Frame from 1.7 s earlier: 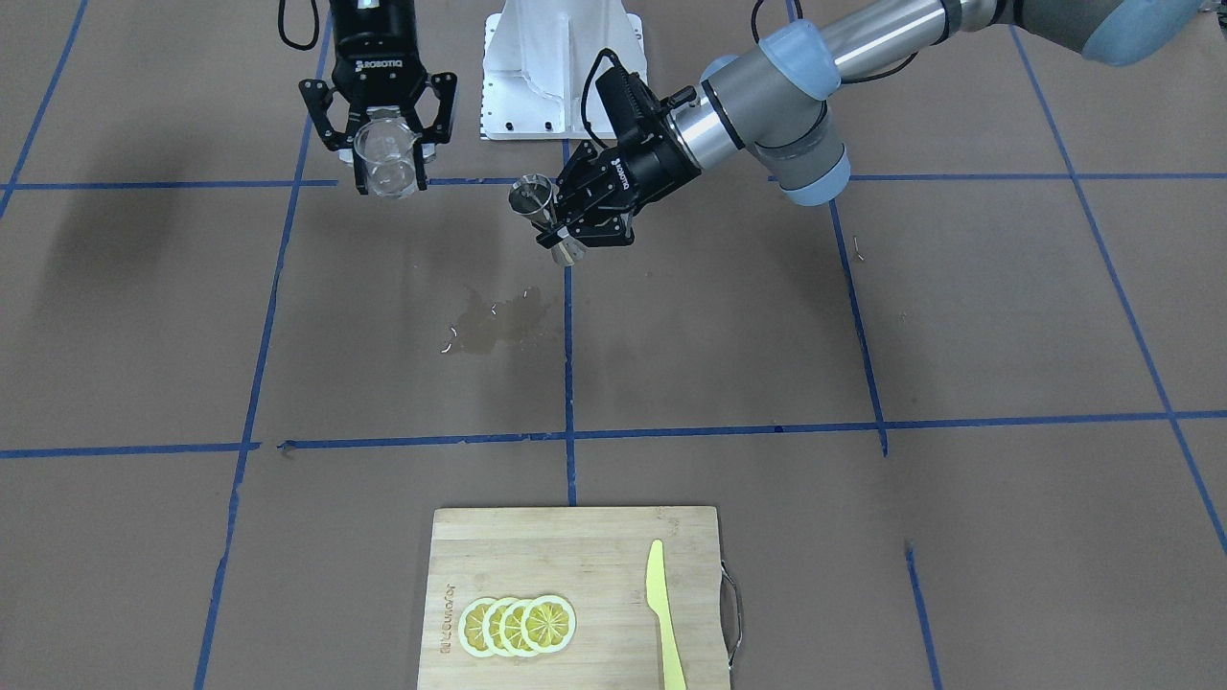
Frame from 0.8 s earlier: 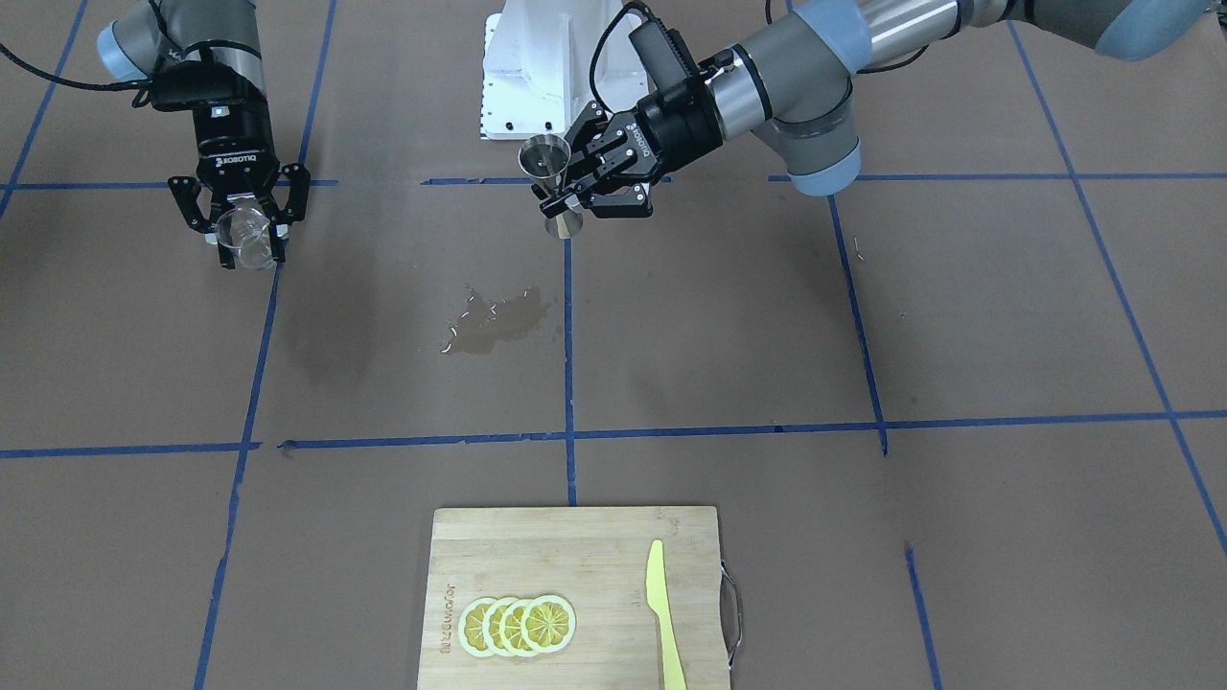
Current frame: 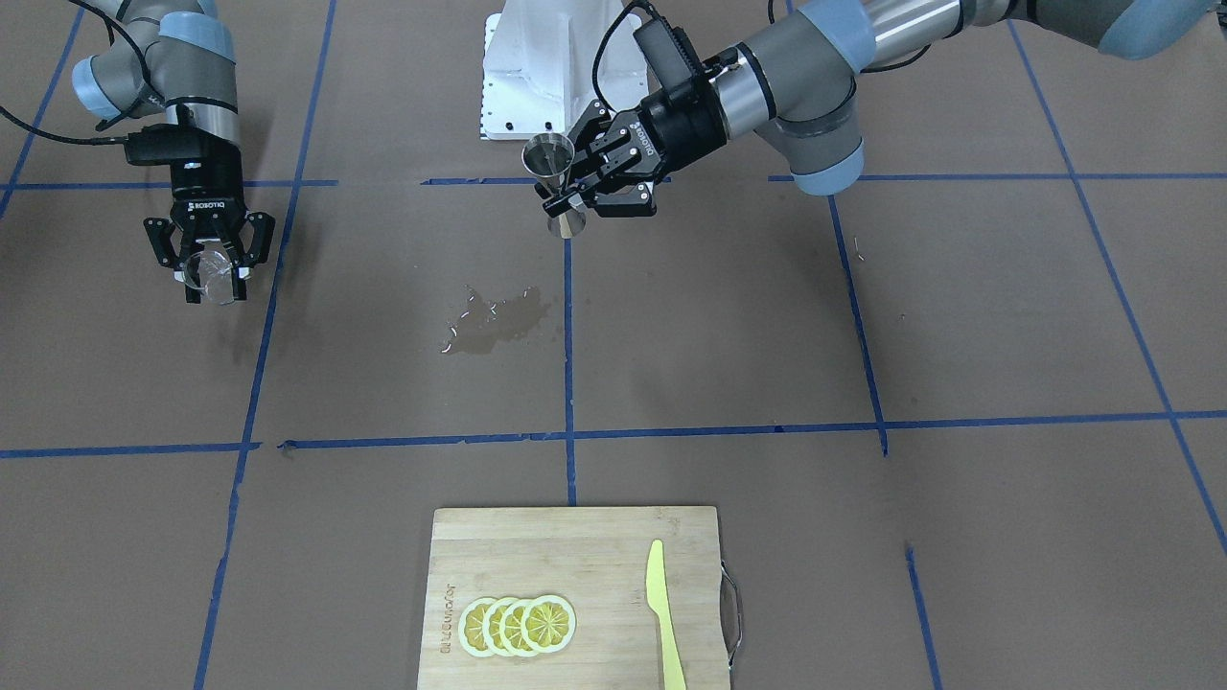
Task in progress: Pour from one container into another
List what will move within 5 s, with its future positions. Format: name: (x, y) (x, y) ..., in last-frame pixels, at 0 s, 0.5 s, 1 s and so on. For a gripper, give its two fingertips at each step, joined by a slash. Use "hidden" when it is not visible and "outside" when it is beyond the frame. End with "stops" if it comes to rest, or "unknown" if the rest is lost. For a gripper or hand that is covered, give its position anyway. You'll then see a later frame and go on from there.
clear glass measuring cup: (215, 278) (229, 292) (242, 305) stops
robot's right gripper: (237, 303)/(196, 305) (252, 324)/(213, 325) (263, 328)/(224, 329) (265, 329)/(226, 330) (263, 330)/(224, 331) (263, 330)/(224, 331) (277, 321)/(207, 322) (282, 305)/(207, 307) (279, 286)/(194, 289) (188, 361)/(93, 367) (5, 383)/outside

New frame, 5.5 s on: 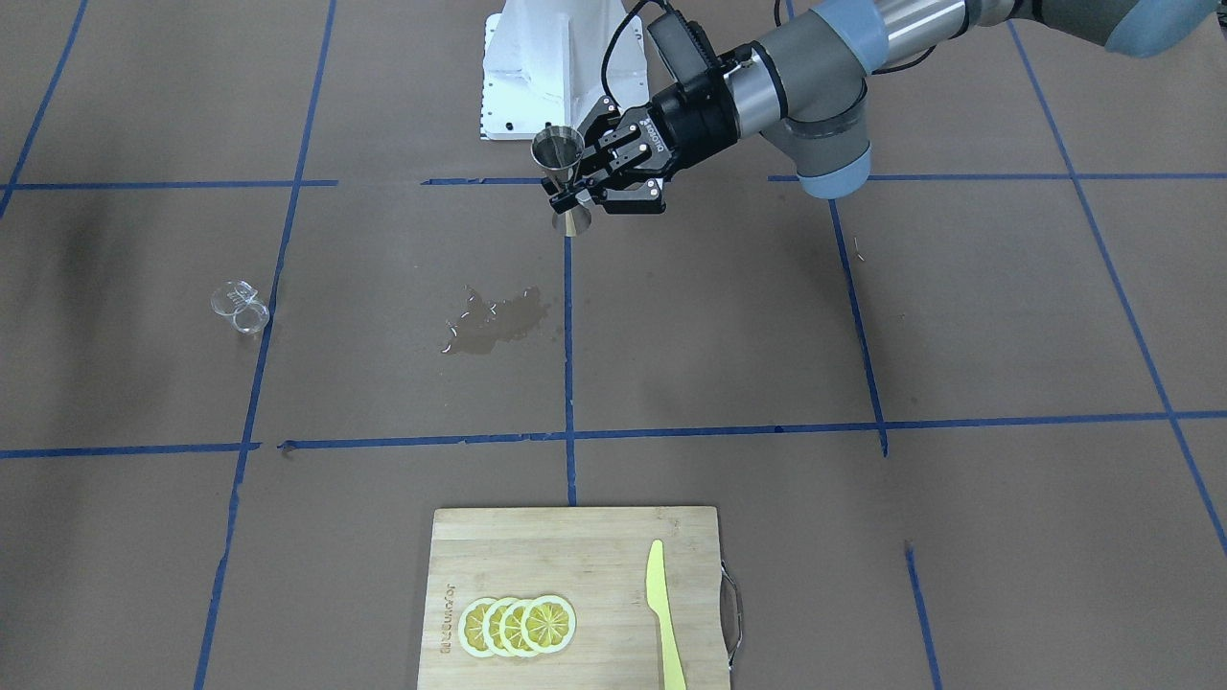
steel double jigger: (564, 178) (604, 194) (694, 207) (815, 220) (920, 230) (1019, 237) (1093, 244) (1067, 249) (1040, 253) (1014, 256) (984, 253)
robot's left gripper: (558, 205)/(551, 190) (584, 220)/(577, 205) (673, 237)/(661, 222) (803, 255)/(787, 240) (950, 272)/(928, 260) (1070, 278)/(1047, 271) (1096, 277)/(1074, 271) (1092, 269)/(1073, 262) (1049, 280)/(1031, 277) (1013, 287)/(994, 286) (976, 288)/(959, 286)

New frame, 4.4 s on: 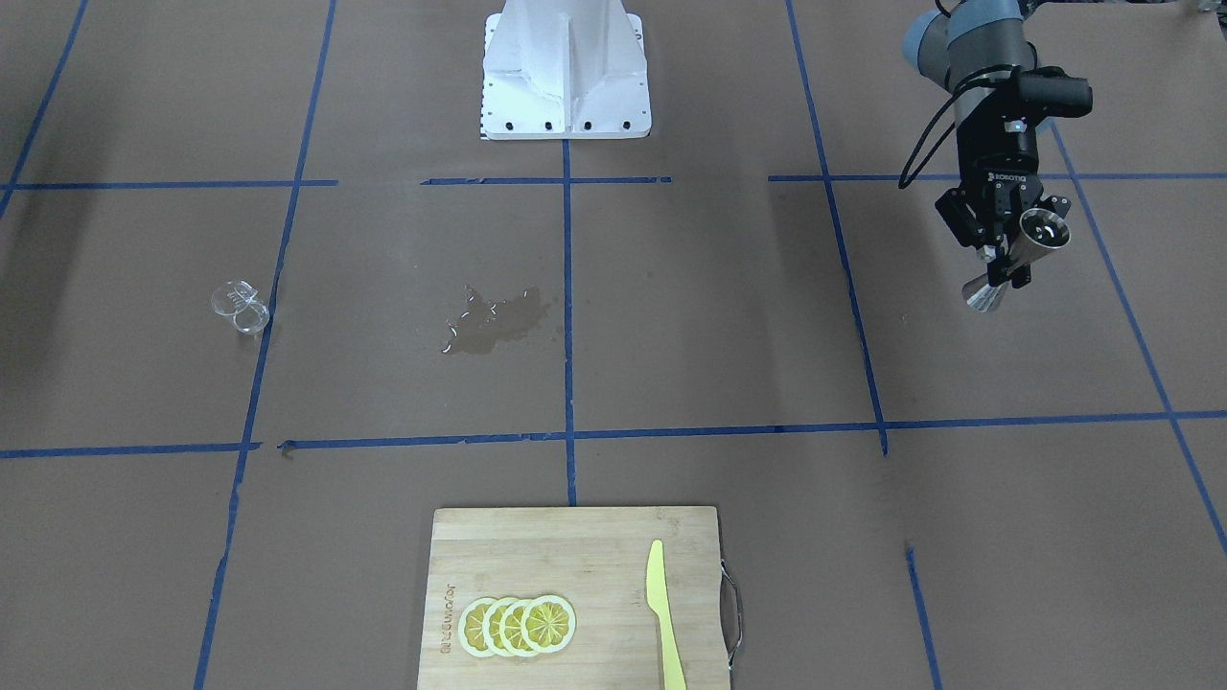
steel double jigger: (1018, 257) (988, 254) (959, 251) (942, 254) (925, 257) (912, 259) (901, 259) (891, 259) stops
robot's left gripper: (1021, 286)/(1002, 285) (980, 289)/(962, 288) (961, 279)/(944, 277) (938, 282)/(922, 281) (926, 283)/(911, 281) (905, 279)/(890, 278) (891, 280)/(876, 278) stops

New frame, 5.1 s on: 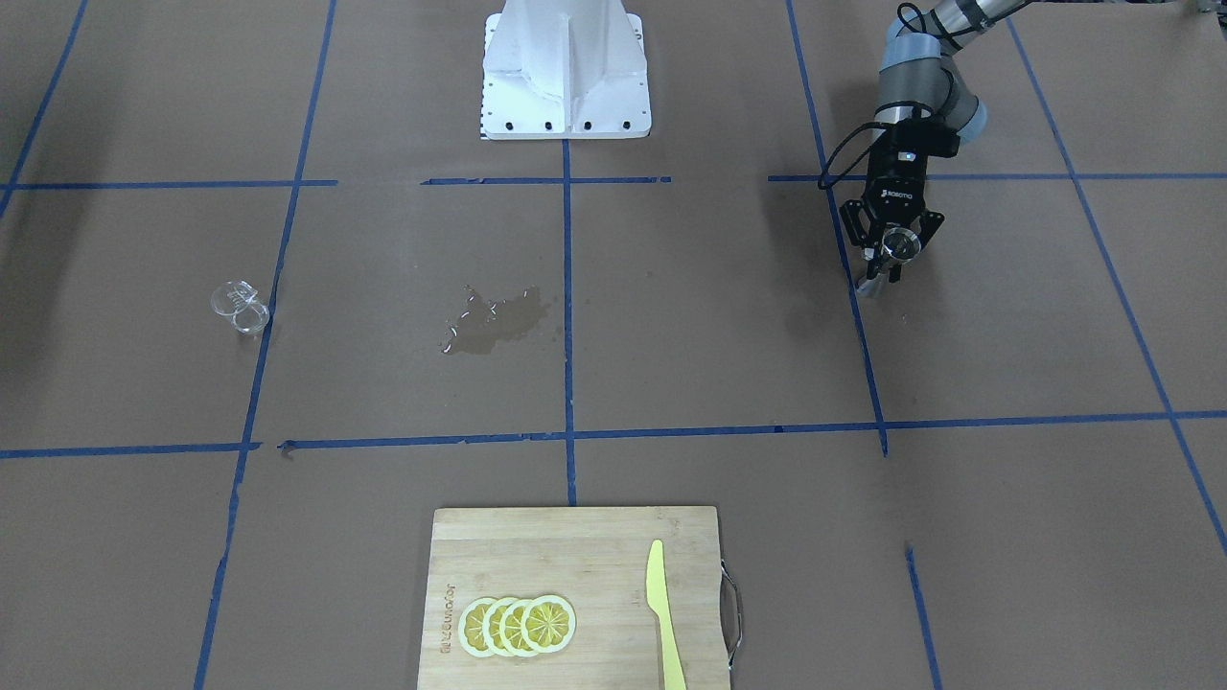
robot's left gripper: (892, 283)/(874, 280) (893, 282)/(871, 279) (902, 281)/(865, 275) (920, 272)/(856, 262) (928, 261)/(863, 250) (952, 239)/(884, 226) (948, 226)/(876, 207) (985, 246)/(910, 217) (1047, 274)/(969, 238) (1134, 293)/(1050, 257) (1205, 292)/(1116, 255)

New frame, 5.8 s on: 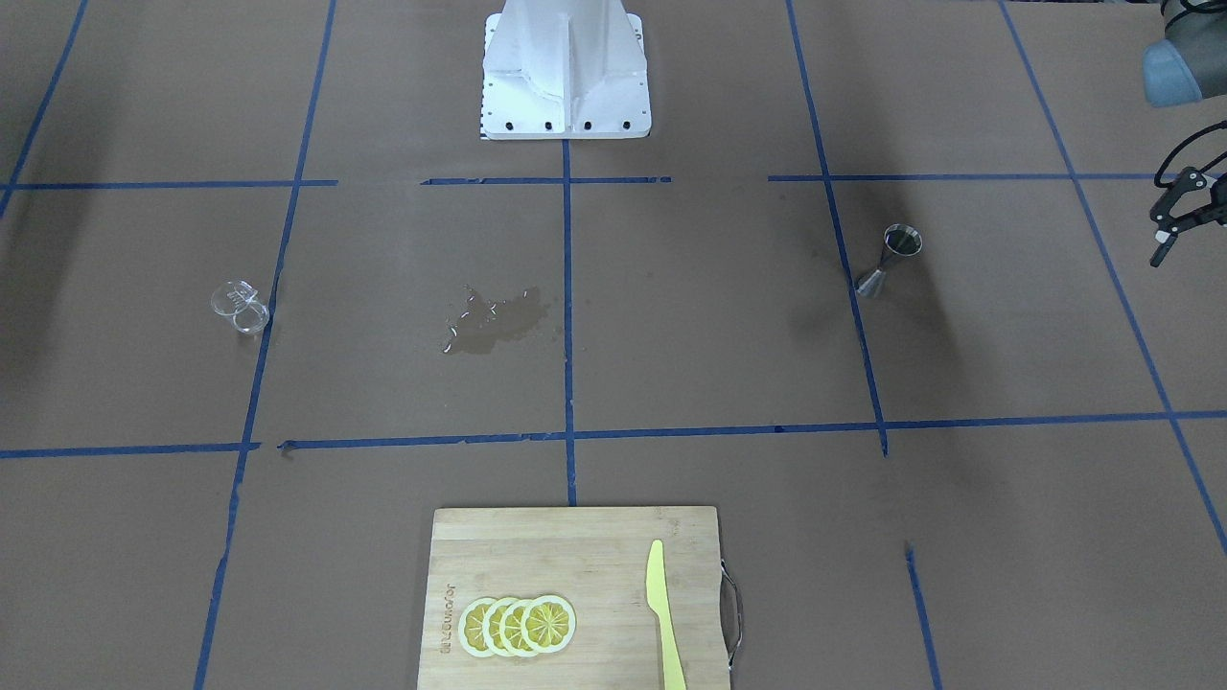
robot's left gripper: outside/(1157, 268) outside/(1172, 272) outside/(1190, 275) outside/(1192, 275) outside/(1187, 270) outside/(1198, 267) outside/(1206, 264) outside/(1206, 261) outside/(1205, 260) outside/(1182, 245) outside/(1170, 220)

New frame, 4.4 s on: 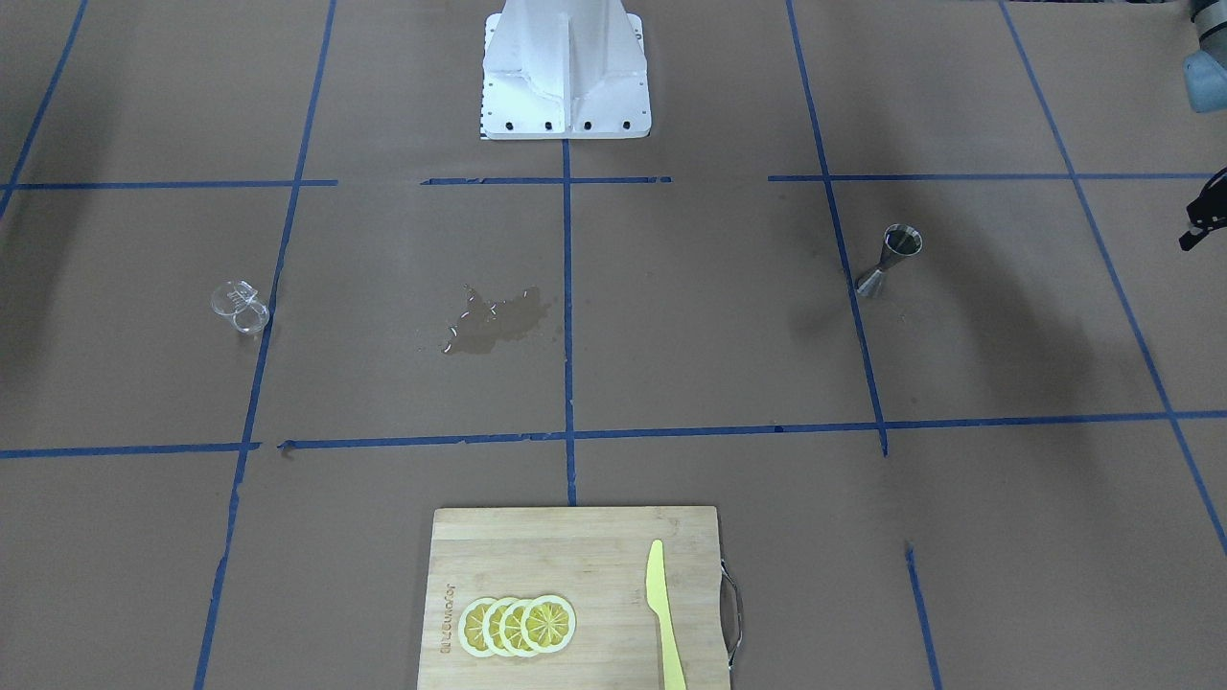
robot's left gripper: outside/(1188, 248) outside/(1172, 224) outside/(1173, 215) outside/(1203, 215) outside outside stops

